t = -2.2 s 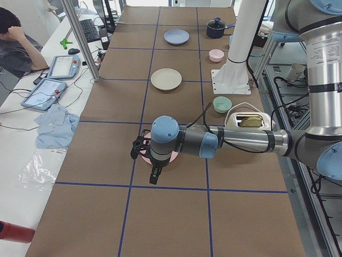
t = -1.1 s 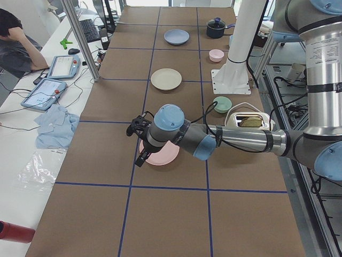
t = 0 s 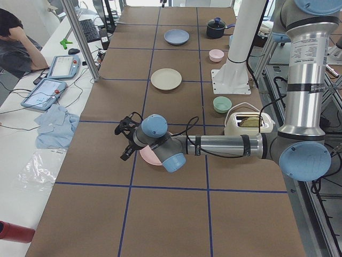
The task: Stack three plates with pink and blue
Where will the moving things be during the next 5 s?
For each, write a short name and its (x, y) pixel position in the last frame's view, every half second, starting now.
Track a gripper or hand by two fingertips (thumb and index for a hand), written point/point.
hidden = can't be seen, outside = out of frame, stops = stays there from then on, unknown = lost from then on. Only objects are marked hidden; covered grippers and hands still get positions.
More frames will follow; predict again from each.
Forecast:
pink plate: (159, 149) (159, 148) (159, 147) (160, 144) (161, 136) (158, 113) (164, 79) stops
seated person's hand: (9, 34)/(10, 29) (9, 34)/(10, 29) (9, 34)/(10, 29) (9, 33)/(10, 29) (13, 32)/(13, 27) (19, 33)/(18, 27) stops
robot's left gripper: (124, 155)/(135, 141) (143, 166)/(149, 151) (150, 169)/(155, 155) (153, 163)/(154, 159) (155, 151)/(155, 150) (151, 126)/(151, 125) (157, 89)/(157, 88) (162, 81)/(162, 80) (163, 83)/(163, 83) (163, 86)/(163, 85) (162, 89)/(163, 81)

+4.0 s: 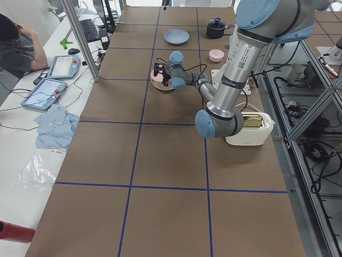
blue plate: (176, 36) (176, 36) (176, 36) (176, 36) (176, 36) (176, 36) (175, 37) (171, 39) (167, 41) (166, 50) (167, 62)
robot's left gripper: (163, 83)/(163, 83) (163, 86)/(163, 85) (162, 89)/(163, 81) (159, 90)/(163, 79) (151, 95)/(158, 85) stops
robot's right gripper: (164, 8)/(162, 5) (164, 8)/(162, 5) (164, 8)/(162, 5) (166, 15)/(165, 11) (172, 27)/(171, 22) (176, 30)/(175, 27) (176, 30)/(176, 29) (175, 30)/(175, 30) (170, 31)/(170, 31) (158, 37)/(158, 37) (159, 51)/(159, 51)

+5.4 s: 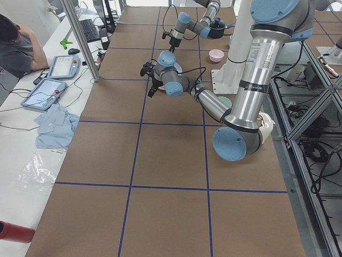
robot's left gripper: (151, 96)/(157, 86) (151, 96)/(158, 86) (151, 98)/(158, 88) (146, 110)/(155, 100) (137, 137)/(149, 126) (141, 172)/(151, 157) (147, 192)/(154, 174) (155, 197)/(160, 177) (156, 196)/(160, 176) (156, 188)/(161, 168) (156, 187)/(160, 168)
robot's right gripper: (163, 58)/(163, 58) (163, 61)/(164, 59) (156, 52)/(158, 47) (151, 31)/(151, 25) (159, 10)/(157, 5) (172, 4)/outside (176, 3)/outside stops

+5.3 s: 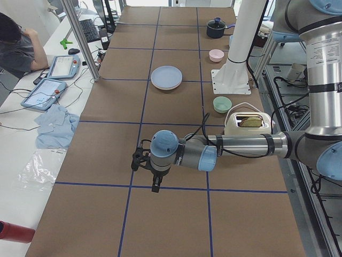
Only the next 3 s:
seated person's hand: (24, 34)/(22, 30) (25, 34)/(24, 30) (26, 34)/(25, 30) (26, 33)/(26, 29) (26, 31)/(26, 26) (23, 30)/(24, 24) (13, 31)/(14, 26)

